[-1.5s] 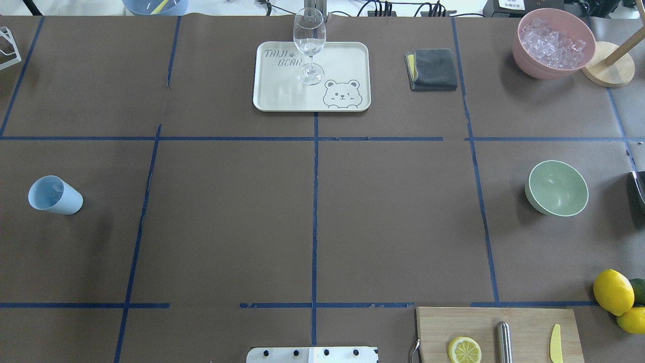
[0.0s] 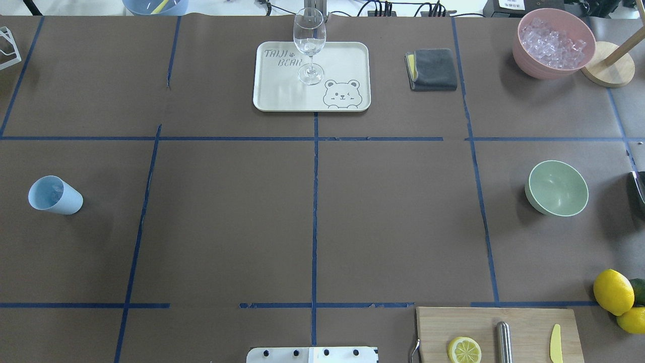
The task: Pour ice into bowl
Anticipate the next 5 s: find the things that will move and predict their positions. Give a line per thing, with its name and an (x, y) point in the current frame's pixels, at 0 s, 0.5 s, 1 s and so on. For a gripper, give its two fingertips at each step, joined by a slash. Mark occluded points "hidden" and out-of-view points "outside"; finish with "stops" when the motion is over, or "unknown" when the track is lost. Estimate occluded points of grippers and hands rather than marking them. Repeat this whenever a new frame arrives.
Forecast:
green bowl: (556, 189) (556, 189) (556, 189) (558, 189) (561, 191) (536, 175) (500, 160) (417, 156) (331, 162) (277, 178) (249, 189)
robot's left gripper: outside outside outside outside outside outside outside outside/(34, 214) (18, 226)/(56, 226) (28, 217)/(66, 217) (45, 211)/(82, 212)
robot's right gripper: outside (609, 150)/(642, 156) (576, 175)/(608, 180) (570, 196)/(602, 199) (574, 201)/(589, 202) (568, 198)/(570, 198) (517, 165)/(519, 166) (437, 170)/(438, 171) (354, 178)/(356, 179) (306, 191)/(308, 192) (278, 201)/(280, 202)

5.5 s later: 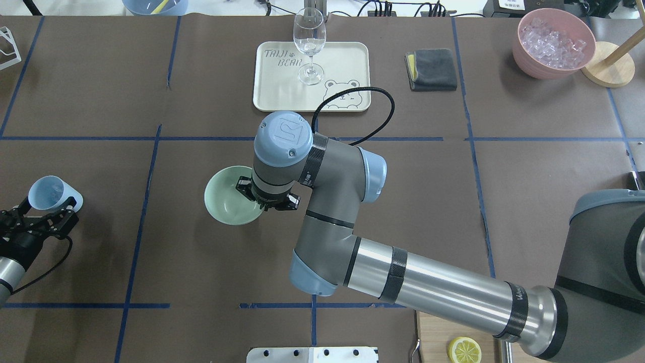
light blue cup: (55, 196) (54, 195) (52, 195) (52, 192) (51, 184) (63, 155) (107, 138) (130, 141) (153, 166) (176, 174) (171, 174)
small batch of ice cubes: (58, 196) (57, 195) (55, 195) (55, 192) (55, 185) (65, 157) (108, 140) (131, 140) (153, 166) (176, 176) (176, 178)
robot's left gripper: (33, 198)/(72, 199) (31, 195)/(71, 195) (34, 193)/(74, 194) (38, 190)/(77, 190) (46, 182)/(75, 182) (59, 151)/(90, 155) (105, 134)/(135, 140) (122, 136)/(155, 144) (139, 158)/(171, 168) (158, 160)/(186, 174) (158, 155)/(176, 171)
robot's right gripper: (263, 206)/(265, 207) (260, 212)/(262, 213) (243, 204)/(262, 210) (233, 193)/(270, 207) (244, 171)/(281, 187) (288, 161)/(326, 176) (334, 169)/(373, 184) (352, 173)/(391, 187) (368, 180)/(407, 193) stops

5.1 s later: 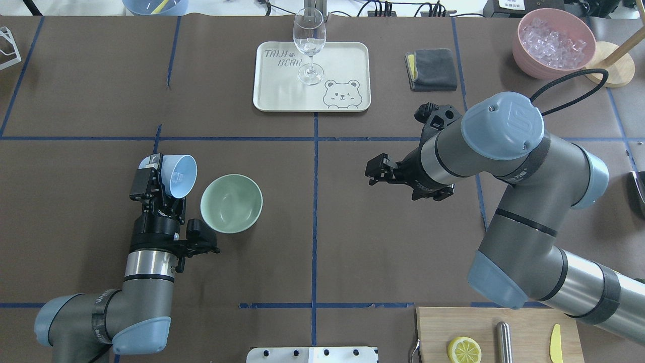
light blue cup: (170, 174) (166, 172) (166, 171) (165, 170) (165, 168) (165, 165) (166, 162) (135, 155) (82, 145) (42, 144) (24, 151)
small batch of ice cubes: (175, 178) hidden hidden (233, 205) stops
robot's left gripper: (158, 155)/(174, 170) (162, 153)/(167, 168) (165, 152)/(164, 167) (165, 152)/(162, 166) (164, 150)/(162, 164) (165, 145)/(166, 163) (171, 147)/(172, 169) (139, 126)/(150, 153) (72, 123)/(94, 150) (35, 135)/(65, 156) (23, 150)/(53, 161)
robot's right gripper: (372, 181)/(411, 195) (371, 181)/(410, 195) (371, 181)/(410, 195) (371, 181)/(410, 195) (371, 182)/(410, 195) (370, 182)/(409, 196) (366, 184)/(405, 198) (358, 190)/(397, 203) (344, 198)/(384, 209) (339, 204)/(379, 215) (335, 207)/(375, 218)

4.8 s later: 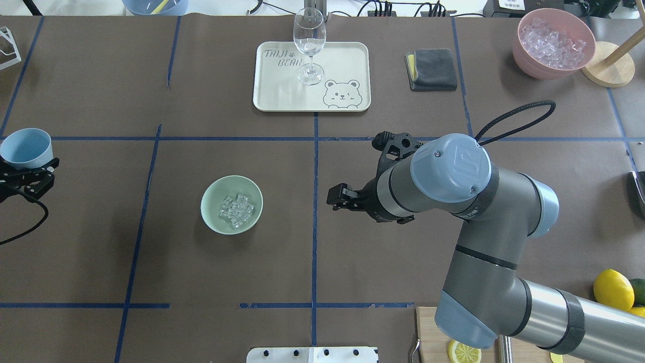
light blue cup: (27, 150) (21, 153) (32, 162) (43, 172) (48, 178) (49, 181) (50, 184) (51, 187) stops
robot's left gripper: (26, 145)/(56, 161) (17, 152)/(46, 157) (30, 160)/(58, 160) (44, 171)/(72, 171) (45, 176)/(73, 176) (38, 180)/(75, 180) (38, 181)/(76, 182) (38, 184)/(76, 186) (22, 189)/(61, 192) (23, 186)/(62, 191) (15, 176)/(57, 185)
robot's right gripper: (336, 206)/(376, 217) (333, 208)/(373, 219) (331, 208)/(371, 220) (331, 208)/(371, 220) (330, 208)/(371, 220) (331, 208)/(371, 220) (330, 208)/(371, 220) (330, 208)/(370, 220) (330, 208)/(370, 220) (329, 208)/(369, 220) (293, 198)/(333, 211)

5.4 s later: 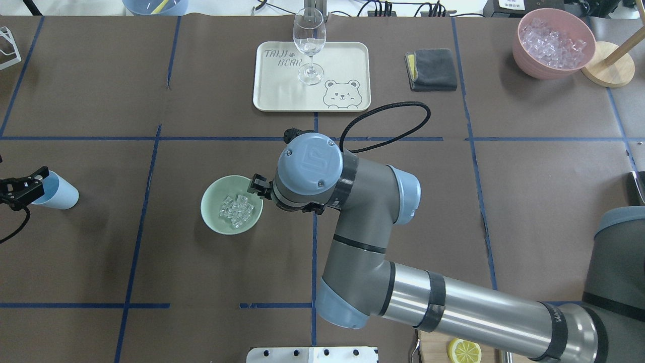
green bowl: (232, 204) (232, 204) (232, 204) (246, 193) (261, 182) (309, 170) (414, 161) (483, 171) (552, 182) (564, 184) (565, 184)
small batch of ice cubes: (236, 209) (236, 209) (236, 209) (249, 199) (262, 188) (307, 177) (406, 169) (473, 180) (539, 191) (551, 191) (552, 190)
robot's left gripper: (2, 158)/(46, 170) outside/(42, 142) outside/(32, 122) outside/(26, 115) outside/(25, 145) outside outside outside outside outside outside
robot's right gripper: (264, 195)/(303, 207) (251, 199)/(288, 210) (245, 207)/(280, 216) (248, 208)/(262, 211) (257, 197)/(259, 198) (341, 178)/(343, 179) (448, 164)/(450, 164) (550, 170)/(552, 170) (583, 182)/(586, 182) (600, 176)/(629, 175) outside

